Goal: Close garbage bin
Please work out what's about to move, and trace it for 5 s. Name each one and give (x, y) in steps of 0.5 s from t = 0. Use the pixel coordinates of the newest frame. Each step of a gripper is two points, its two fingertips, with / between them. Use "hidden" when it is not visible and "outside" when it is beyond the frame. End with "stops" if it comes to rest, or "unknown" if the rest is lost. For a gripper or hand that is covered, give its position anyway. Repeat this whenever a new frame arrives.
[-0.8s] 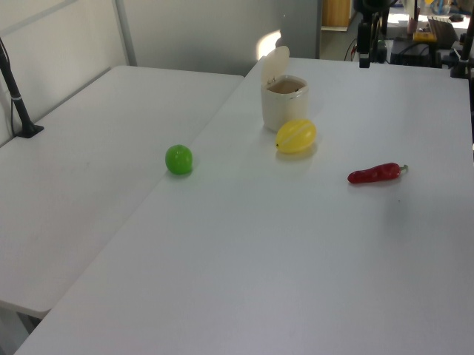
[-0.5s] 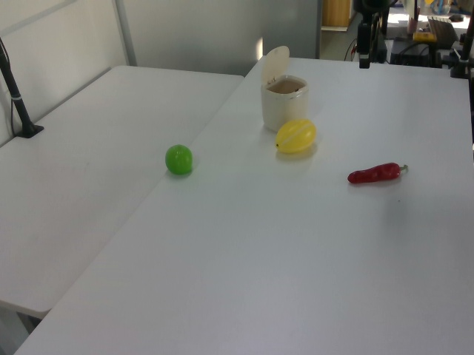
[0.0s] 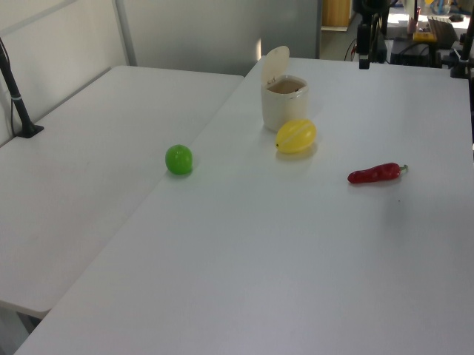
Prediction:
white garbage bin lid: (276, 66) (276, 66) (276, 66) (276, 66) (276, 66) (276, 66) (276, 66) (276, 66) (276, 66) (279, 69) (283, 78)
gripper: (372, 52)/(364, 68) (371, 54)/(363, 70) (368, 64)/(364, 71) (364, 69)/(364, 69) (336, 55)/(336, 55) (308, 33)/(308, 33) (290, 21)/(290, 21) (278, 34)/(278, 34) (275, 46)/(275, 46) (279, 58)/(279, 58) (290, 75)/(290, 75)

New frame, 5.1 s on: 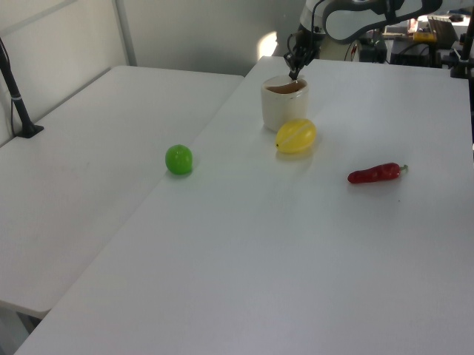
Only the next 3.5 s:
gripper: (292, 77)/(292, 77) (295, 83)/(294, 83) (295, 87)/(295, 87) (295, 87)/(295, 87) (295, 85)/(294, 85) (299, 68)/(299, 68) (328, 71)/(328, 71) (360, 67)/(359, 69)

